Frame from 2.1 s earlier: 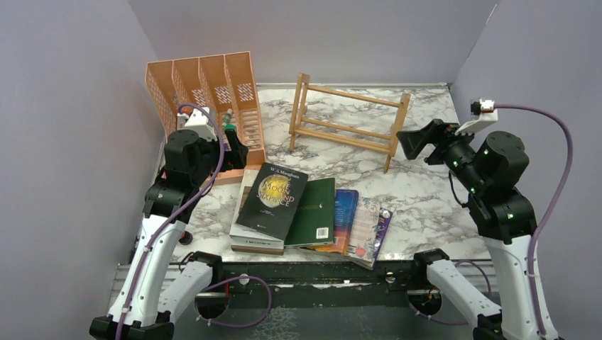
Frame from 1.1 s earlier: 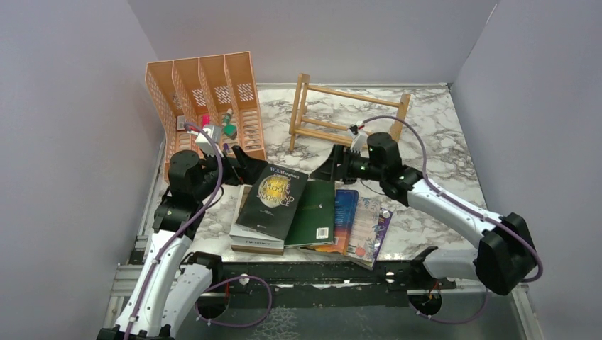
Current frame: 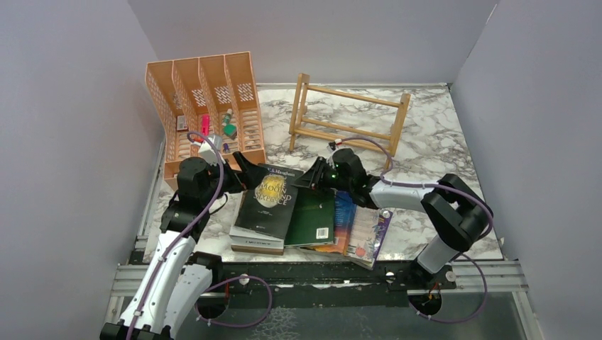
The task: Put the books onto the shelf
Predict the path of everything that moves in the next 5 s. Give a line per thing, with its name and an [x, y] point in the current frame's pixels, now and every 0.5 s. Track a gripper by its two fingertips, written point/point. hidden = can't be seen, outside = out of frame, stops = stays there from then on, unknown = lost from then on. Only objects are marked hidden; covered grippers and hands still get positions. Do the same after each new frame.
black Moon and Sixpence book: [269, 202] [280, 198] [297, 187] [303, 181] [301, 181] [302, 181] [298, 174] [302, 131] [313, 104] [315, 92] [307, 94]
robot's left gripper: [247, 172]/[267, 168] [250, 168]/[268, 163] [263, 171]/[279, 167] [276, 175]/[285, 173] [280, 168]/[281, 169] [292, 173]/[293, 173] [290, 166]/[291, 166] [290, 127]/[292, 128] [316, 91]/[320, 92] [314, 83]/[317, 84] [302, 88]/[306, 89]
robot's right gripper: [294, 184]/[297, 186] [299, 176]/[301, 176] [328, 159]/[329, 160] [327, 155]/[327, 155] [326, 151]/[325, 152] [325, 153]/[324, 153] [326, 151]/[328, 156] [346, 159]/[357, 161] [355, 161]/[369, 161] [356, 165]/[372, 164] [354, 167]/[371, 167]

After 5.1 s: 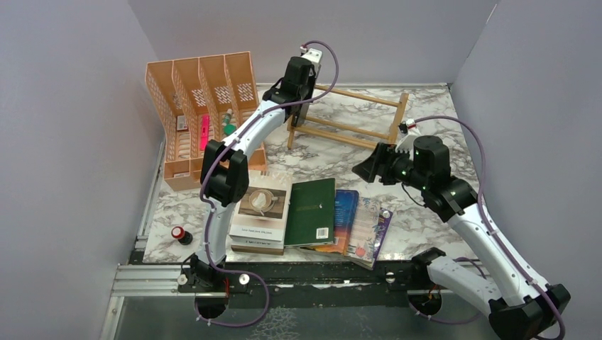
robot's left gripper: [302, 88]/[306, 89] [296, 78]/[310, 81] [278, 63]/[303, 66] [287, 79]/[311, 84] [290, 86]/[300, 87] [274, 83]/[300, 86] [249, 153]/[275, 151] [236, 185]/[262, 178] [233, 202]/[257, 192] [245, 202]/[265, 193] [251, 202]/[269, 196]
robot's right gripper: [354, 168]/[371, 168] [352, 169]/[369, 171] [352, 169]/[369, 171] [352, 170]/[369, 172] [351, 171]/[368, 172] [348, 171]/[365, 172] [314, 183]/[328, 183] [291, 190]/[305, 192] [281, 195]/[294, 197] [278, 193]/[291, 195] [286, 193]/[295, 195]

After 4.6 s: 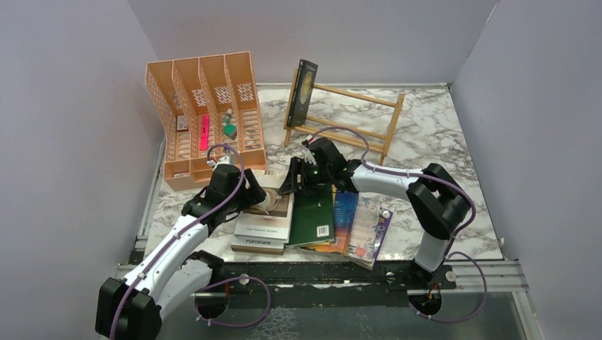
book with coffee cup cover: [265, 205] [273, 204] [294, 204] [312, 204] [312, 203] [312, 202] [312, 201] [312, 196] [313, 188] [311, 170] [306, 162]
robot's left gripper: [246, 202]/[266, 194] [254, 202]/[272, 196] [281, 203]/[293, 198] [290, 203]/[301, 200] [291, 203]/[298, 200] [290, 201]/[298, 199] [293, 198]/[300, 196] [294, 197]/[300, 194] [289, 195]/[298, 193] [280, 178]/[293, 174] [285, 171]/[293, 170]
robot's right gripper: [278, 193]/[292, 195] [289, 190]/[298, 192] [310, 178]/[321, 180] [313, 184]/[336, 188] [318, 186]/[342, 192] [316, 198]/[336, 205] [320, 198]/[332, 204] [318, 195]/[330, 199] [316, 194]/[322, 197] [320, 171]/[323, 174] [315, 166]/[315, 167]

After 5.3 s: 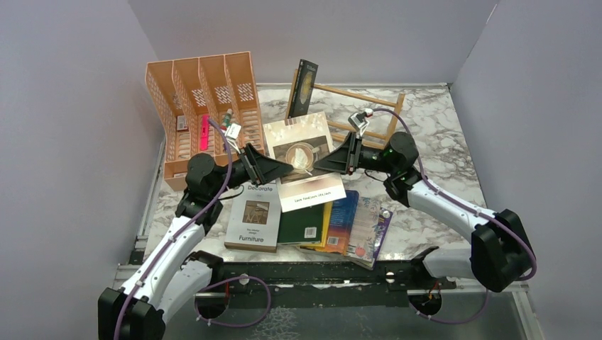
book with coffee cup cover: [304, 161] [304, 158] [302, 151] [302, 130] [312, 101] [321, 80] [316, 91] [312, 95] stops
robot's left gripper: [288, 166]/[292, 165] [297, 164]/[298, 164] [295, 163]/[296, 163] [289, 128]/[295, 130] [302, 102]/[311, 104] [312, 81]/[321, 84] [308, 92]/[318, 96] [306, 95]/[316, 99] [303, 95]/[314, 99] [302, 93]/[316, 97] [293, 77]/[313, 82]
robot's right gripper: [314, 164]/[314, 165] [316, 161]/[314, 162] [318, 154]/[317, 154] [335, 156]/[346, 156] [350, 168]/[365, 165] [352, 173]/[371, 171] [351, 175]/[370, 173] [349, 180]/[367, 179] stops

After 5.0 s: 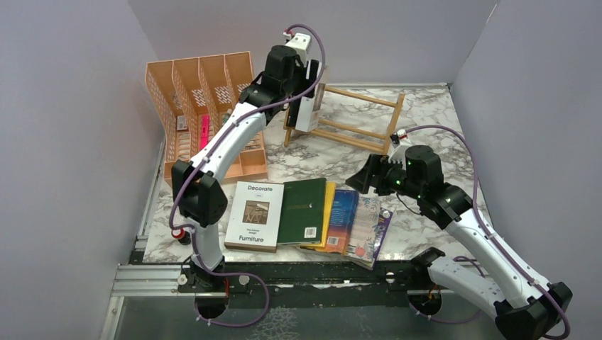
white Decorate Furniture book: [254, 216] [254, 216] [254, 216] [254, 216] [254, 216] [253, 216] [251, 213] [249, 209] [258, 197] [287, 198] [306, 210]
green notebook: [302, 212] [302, 212] [302, 212] [302, 212] [302, 212] [302, 212] [301, 211] [301, 209] [296, 210] [284, 213] [280, 213]
robot's left gripper: [292, 78]/[313, 83] [270, 132]/[295, 133] [239, 192]/[265, 185] [231, 206]/[254, 193] [228, 213]/[251, 199] [230, 214]/[251, 201] [230, 210]/[251, 197] [226, 198]/[247, 184] [213, 189]/[235, 173] [237, 196]/[259, 185] [281, 203]/[295, 199]
robot's right gripper: [347, 181]/[365, 181] [342, 179]/[360, 178] [309, 188]/[326, 186] [279, 198]/[296, 197] [270, 196]/[285, 197] [271, 202]/[277, 203] [272, 199]/[273, 199] [271, 192]/[272, 192] [263, 176]/[263, 177] [304, 182]/[304, 182] [332, 192]/[332, 193]

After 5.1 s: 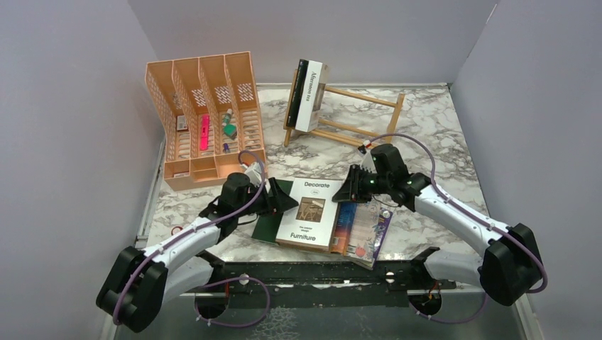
white Decorate Furniture book: [309, 213] [314, 215] [320, 218] [326, 220] [328, 216] [325, 203] [321, 190] [315, 179] [307, 172] stops
robot's left gripper: [285, 205]/[298, 202] [291, 207]/[299, 205] [300, 207]/[306, 206] [306, 209]/[312, 208] [312, 212]/[318, 212] [312, 205]/[319, 206] [296, 184]/[307, 182] [292, 174]/[299, 175] [293, 172]/[295, 172] [293, 172]/[294, 172] [293, 151]/[295, 151]
robot's right gripper: [333, 198]/[336, 199] [337, 197]/[353, 202] [338, 203]/[355, 213] [340, 204]/[353, 215] [345, 199]/[355, 209] [347, 198]/[353, 203] [336, 178]/[341, 181] [320, 153]/[322, 154] [315, 147]/[315, 149] [313, 147]/[313, 149] [330, 133]/[338, 136]

